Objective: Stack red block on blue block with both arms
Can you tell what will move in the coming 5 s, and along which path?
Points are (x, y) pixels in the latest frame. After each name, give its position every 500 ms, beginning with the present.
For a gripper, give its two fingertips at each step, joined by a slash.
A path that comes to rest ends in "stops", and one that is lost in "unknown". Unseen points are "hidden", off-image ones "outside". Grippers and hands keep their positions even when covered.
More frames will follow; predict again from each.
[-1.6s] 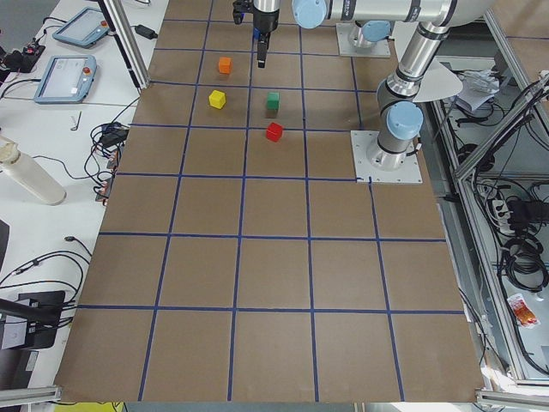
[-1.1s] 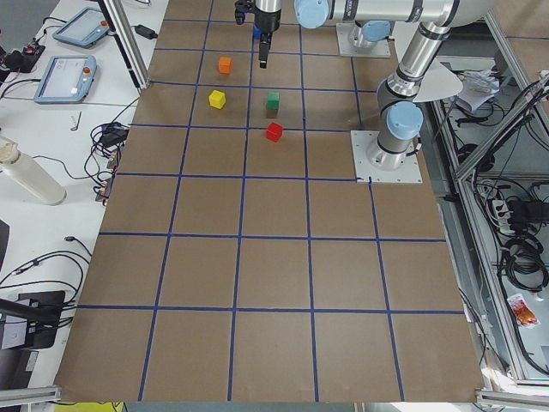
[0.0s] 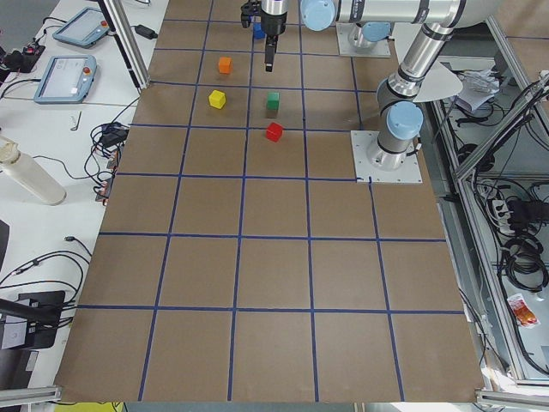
robot's left gripper: (269, 72)/(271, 56) (273, 77)/(276, 62) (273, 77)/(276, 61) (273, 73)/(276, 57) (269, 73)/(273, 56) (266, 82)/(274, 66) (263, 103)/(275, 88) (262, 116)/(274, 103) (261, 124)/(272, 111) (265, 132)/(276, 119) (269, 136)/(280, 123)

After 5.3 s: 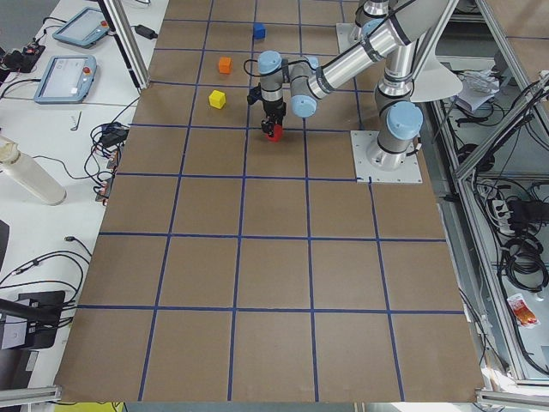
red block: (274, 132) (263, 117) (253, 102) (245, 88) (246, 77) (248, 71) (252, 77) (255, 81) stops
robot's left gripper: (271, 138)/(280, 127) (266, 137)/(272, 130) (253, 118)/(257, 109) (246, 93)/(247, 84) (246, 79)/(246, 71) (250, 77)/(251, 69) (254, 80)/(254, 73) (252, 76)/(253, 63) (250, 62)/(251, 49) (245, 60)/(245, 45) (248, 68)/(250, 52)

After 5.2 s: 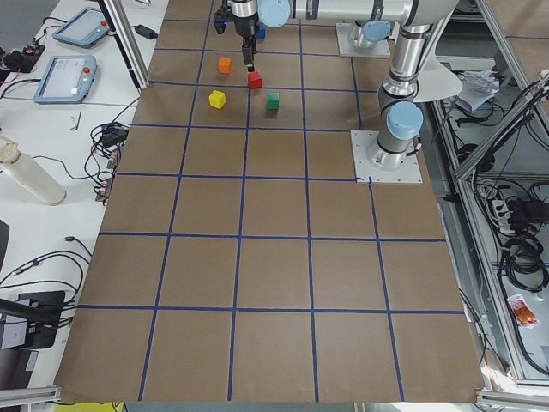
red block: (255, 81) (255, 81) (255, 81) (255, 81) (255, 81) (255, 81) (254, 77) (252, 69) (250, 63) hidden hidden
robot's left gripper: (252, 72)/(253, 56) (259, 79)/(261, 63) (261, 81)/(263, 65) (261, 86)/(263, 70) stops
robot's right gripper: (251, 1)/outside (251, 5)/outside (250, 23)/(250, 11) (254, 49)/(252, 37) (253, 70)/(250, 58) (255, 79)/(253, 68) (259, 86)/(256, 75) (258, 84)/(256, 77) (254, 66)/(253, 58) (256, 36)/(256, 28) (264, 24)/(262, 17)

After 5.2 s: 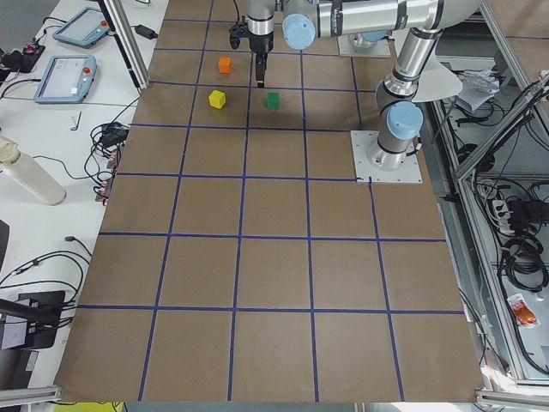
robot's right gripper: (267, 21)/(264, 14) (268, 19)/(265, 13) (267, 19)/(264, 12) (264, 20)/(261, 13) (265, 22)/(262, 16) (263, 23)/(260, 17) (263, 25)/(260, 19) (264, 25)/(259, 15) (263, 14)/(258, 3) (261, 4)/outside outside

